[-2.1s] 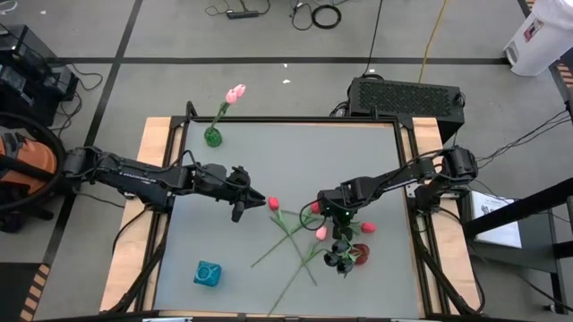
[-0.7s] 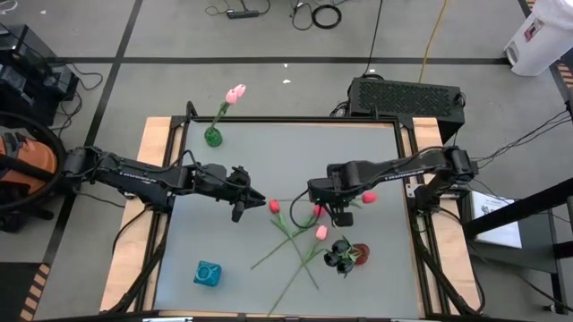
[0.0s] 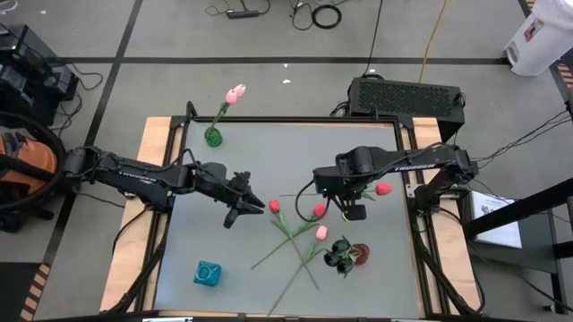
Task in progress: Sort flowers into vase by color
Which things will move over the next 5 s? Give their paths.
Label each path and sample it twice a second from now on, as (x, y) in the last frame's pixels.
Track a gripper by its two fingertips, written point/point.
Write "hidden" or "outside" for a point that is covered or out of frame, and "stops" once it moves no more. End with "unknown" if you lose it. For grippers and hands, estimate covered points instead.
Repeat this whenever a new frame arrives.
red tulip with green stem: (346, 192) (338, 192) (336, 189) (334, 186) (332, 185) (330, 185) (329, 186) (329, 188) stops
robot's left gripper: (264, 208)/(263, 213) (272, 186)/(271, 193) (284, 190)/(283, 197) (287, 191)/(286, 198) (287, 191)/(286, 198) (287, 191)/(286, 197) stops
robot's right gripper: (348, 193)/(348, 193) (337, 193)/(337, 193) (333, 187)/(333, 187) (333, 188)/(333, 188) (330, 185)/(330, 185) (327, 186)/(327, 186) (327, 189)/(327, 189) stops

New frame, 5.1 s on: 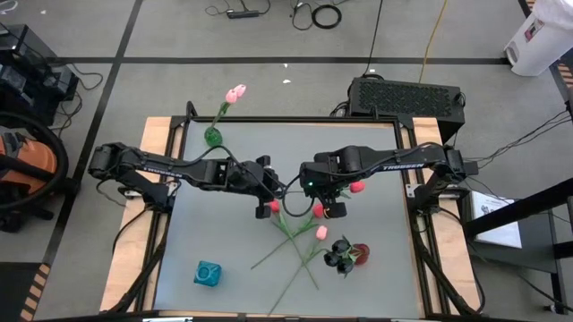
red tulip with green stem: (325, 191) (324, 191) (324, 191) (324, 190) (323, 186) (324, 180) (321, 151) (284, 132) (254, 126) (259, 144) (264, 162)
robot's left gripper: (285, 187)/(285, 193) (282, 187)/(282, 194) (283, 187)/(283, 193) (283, 194)/(283, 194) (279, 194)/(279, 195) (279, 186)/(279, 186) (265, 164)/(265, 164) (232, 151)/(232, 151) (214, 150)/(214, 150) (226, 164)/(226, 164) (231, 178)/(231, 178)
robot's right gripper: (322, 192)/(322, 192) (321, 192)/(321, 192) (321, 192)/(321, 192) (321, 192)/(321, 191) (322, 189)/(321, 179) (331, 181)/(330, 169) (350, 171)/(349, 157) (371, 170)/(369, 156) (368, 178)/(368, 165) (349, 180)/(350, 167) (330, 181)/(331, 168)

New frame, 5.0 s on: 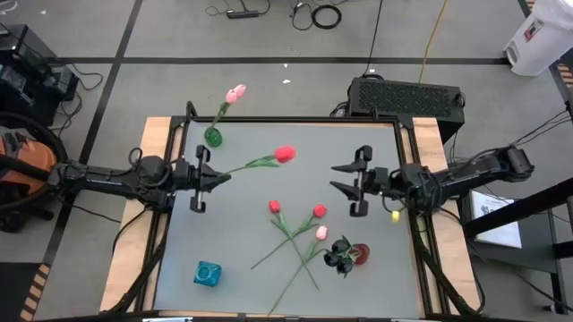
red tulip with green stem: (264, 162) (274, 167) (283, 172) (293, 177) (292, 177) (291, 176) (291, 181) (289, 184) stops
robot's left gripper: (231, 178)/(231, 178) (238, 179)/(238, 179) (250, 184)/(250, 184) (254, 187)/(254, 187) (255, 186)/(254, 188) (254, 183)/(253, 190) (243, 182)/(243, 189) (251, 183)/(251, 191) (274, 186)/(274, 194) (289, 186)/(288, 193) (289, 185)/(289, 192)
robot's right gripper: (330, 181)/(331, 168) (311, 175)/(312, 162) (290, 177)/(290, 163) (286, 179)/(285, 166) (284, 174)/(284, 173) (284, 174)/(284, 174) (286, 178)/(286, 178) (285, 182)/(285, 182) (285, 186)/(285, 186) stops

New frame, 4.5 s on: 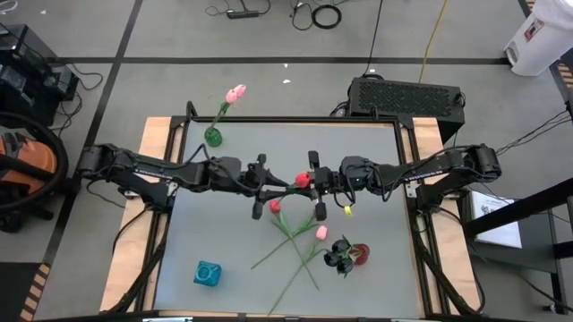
red tulip with green stem: (289, 188) (289, 188) (289, 187) (288, 187) (268, 182) (248, 185) (232, 198) (215, 216) (195, 235) (185, 256) (187, 270)
robot's left gripper: (289, 186)/(288, 193) (289, 185)/(289, 192) (289, 189)/(289, 189) (288, 189)/(288, 189) (266, 185)/(266, 186) (239, 190)/(239, 191) (236, 195)/(236, 196) (211, 216)/(210, 217) (187, 239)/(186, 239) (187, 259)/(186, 260) (185, 273)/(184, 274)
robot's right gripper: (285, 189)/(285, 189) (285, 189)/(285, 189) (285, 189)/(285, 188) (288, 191)/(288, 184) (306, 193)/(306, 185) stops

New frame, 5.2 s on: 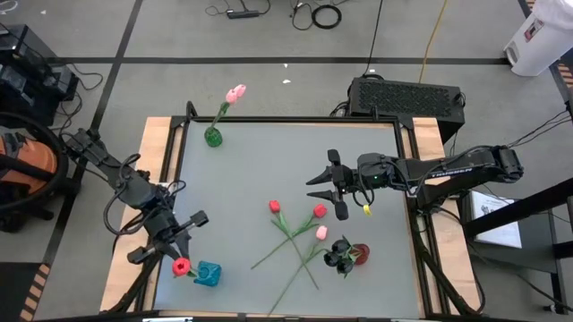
red tulip with green stem: (187, 270) (192, 270) (196, 271) (198, 271) (203, 267) (212, 258) (213, 252) stops
robot's left gripper: (189, 270)/(188, 271) (194, 269)/(192, 270) (196, 270)/(195, 271) (196, 270)/(195, 271) (200, 268)/(198, 269) (204, 264)/(196, 270) (207, 261)/(200, 267) (229, 210)/(227, 219) (251, 170)/(253, 177) (271, 167)/(273, 173) (272, 170)/(273, 175)

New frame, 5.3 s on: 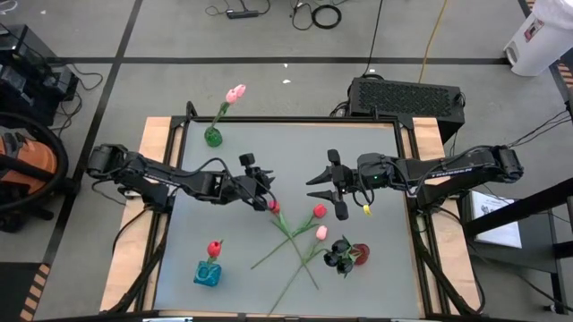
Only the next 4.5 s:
robot's left gripper: (273, 172)/(274, 178) (278, 188)/(280, 193) (278, 189)/(280, 194) (278, 189)/(280, 194) (280, 186)/(283, 191) stops
robot's right gripper: (307, 193)/(306, 184) (307, 193)/(306, 184) (306, 192)/(305, 182) (306, 192)/(305, 183) (311, 193)/(311, 184) (317, 191)/(314, 182) (316, 199)/(312, 192) (318, 207)/(314, 201) (314, 219)/(309, 213) (312, 224)/(307, 218)

